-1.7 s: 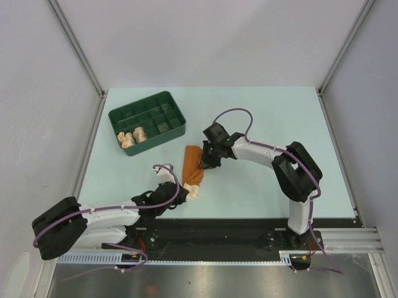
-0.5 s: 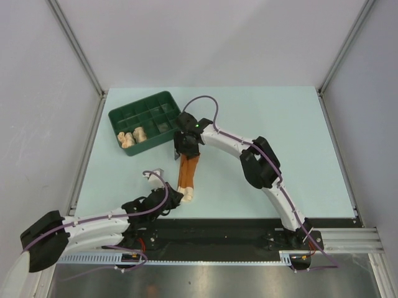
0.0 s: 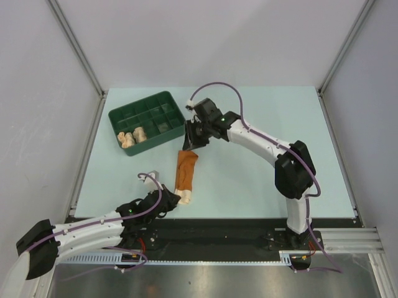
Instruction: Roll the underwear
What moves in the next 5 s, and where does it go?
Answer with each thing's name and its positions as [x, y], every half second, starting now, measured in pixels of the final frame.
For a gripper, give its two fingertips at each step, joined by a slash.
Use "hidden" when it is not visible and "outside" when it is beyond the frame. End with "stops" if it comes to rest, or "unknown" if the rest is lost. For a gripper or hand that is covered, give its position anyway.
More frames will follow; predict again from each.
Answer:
robot's right gripper: [184, 150]/[187, 150] [181, 178]/[182, 178] [182, 180]/[182, 180] [177, 181]/[178, 181] [188, 157]/[198, 152] [182, 198]/[189, 186] [170, 211]/[176, 196] [172, 213]/[176, 198] [174, 208]/[178, 194] stops

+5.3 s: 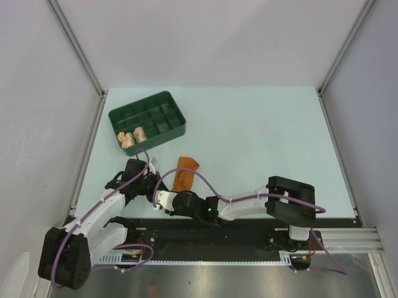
orange underwear with cream waistband: [184, 179] [185, 178] [185, 177] [185, 176] [185, 175] [186, 174] [187, 172] stops
robot's left gripper: [173, 197]/[173, 197] [167, 197]/[176, 193] [160, 189]/[171, 183] [165, 189]/[175, 185] [166, 189]/[175, 186] [171, 185]/[176, 184] [176, 181]/[176, 181] [177, 179]/[177, 179] [178, 179]/[178, 179] [179, 179]/[179, 179] [175, 177]/[179, 176]
robot's right gripper: [176, 204]/[178, 197] [179, 198]/[179, 198] [183, 195]/[183, 195] [181, 188]/[181, 188] [182, 185]/[182, 185] [183, 184]/[183, 184] [181, 180]/[188, 175] [181, 174]/[190, 162] [178, 188]/[184, 175] [184, 186]/[190, 174] [185, 188]/[192, 175]

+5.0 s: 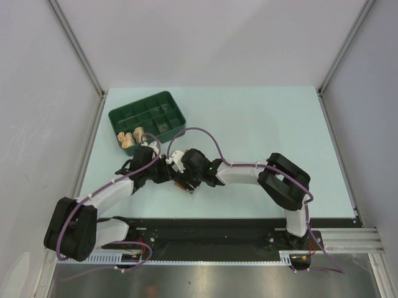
orange underwear with cream waistband: [187, 170] [188, 172] [190, 183] [192, 188] [192, 188] [192, 189] [193, 191] [191, 191] stops
robot's left gripper: [175, 177]/[178, 176] [170, 176]/[173, 174] [173, 191]/[179, 190] [174, 195]/[182, 192] [182, 193]/[185, 192] [184, 195]/[184, 195] [183, 197]/[183, 197] stops
robot's right gripper: [185, 188]/[192, 175] [186, 184]/[188, 179] [186, 198]/[187, 195] [188, 202]/[189, 199] [189, 202]/[190, 199] [192, 196]/[199, 187] [196, 180]/[207, 176] [200, 192]/[209, 189] [204, 185]/[206, 184] [197, 178]/[207, 173] [182, 197]/[188, 182]

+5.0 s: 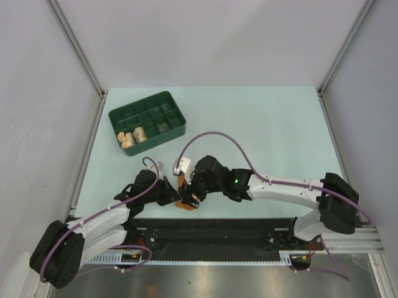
robot's left gripper: [182, 198]/[182, 198] [181, 198]/[181, 198] [180, 198]/[180, 198] [180, 198]/[180, 198] [175, 200]/[180, 196] [168, 194]/[179, 189] [171, 194]/[181, 191] [175, 192]/[182, 191] [181, 193]/[186, 193] [182, 192]/[184, 192] [184, 187]/[184, 187]
robot's right gripper: [182, 200]/[188, 185] [180, 214]/[184, 199] [180, 212]/[184, 197] [181, 207]/[185, 197] [184, 201]/[184, 201] [186, 203]/[186, 203] [188, 204]/[188, 204] [185, 201]/[185, 201] [184, 198]/[184, 198] [185, 196]/[185, 196] [185, 189]/[189, 189]

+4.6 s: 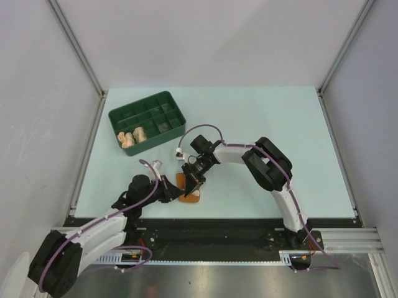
robot's left gripper: [184, 192]/[184, 192] [182, 191]/[182, 191] [184, 192]/[184, 192] [182, 193]/[182, 193] [181, 194]/[181, 194] [179, 196]/[179, 196] [173, 200]/[181, 195] [175, 197]/[185, 191] [181, 195]/[188, 191] [185, 194]/[185, 194] [185, 194]/[185, 194]
robot's right gripper: [186, 195]/[186, 195] [185, 184]/[190, 184] [186, 178]/[192, 176] [186, 182]/[190, 174] [189, 199]/[192, 190] [191, 199]/[191, 198] [192, 200]/[192, 200] [192, 202]/[192, 202] [193, 201]/[193, 201] [191, 201]/[194, 197] [188, 205]/[193, 195]

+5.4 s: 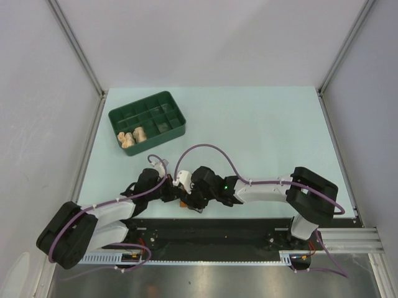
robot's left gripper: [186, 195]/[186, 195] [186, 194]/[186, 194] [177, 191]/[188, 188] [168, 191]/[182, 187] [174, 193]/[185, 192] [179, 193]/[188, 193] [186, 193]/[188, 193] [187, 192]/[187, 192] stops
robot's right gripper: [189, 208]/[193, 196] [188, 204]/[193, 193] [190, 198]/[190, 198] [190, 200]/[190, 199] [193, 194]/[193, 194] [194, 193]/[194, 193] [194, 192]/[194, 192] [192, 187]/[198, 187] [195, 174]/[201, 172] [191, 186]/[196, 183] [195, 189]/[195, 189]

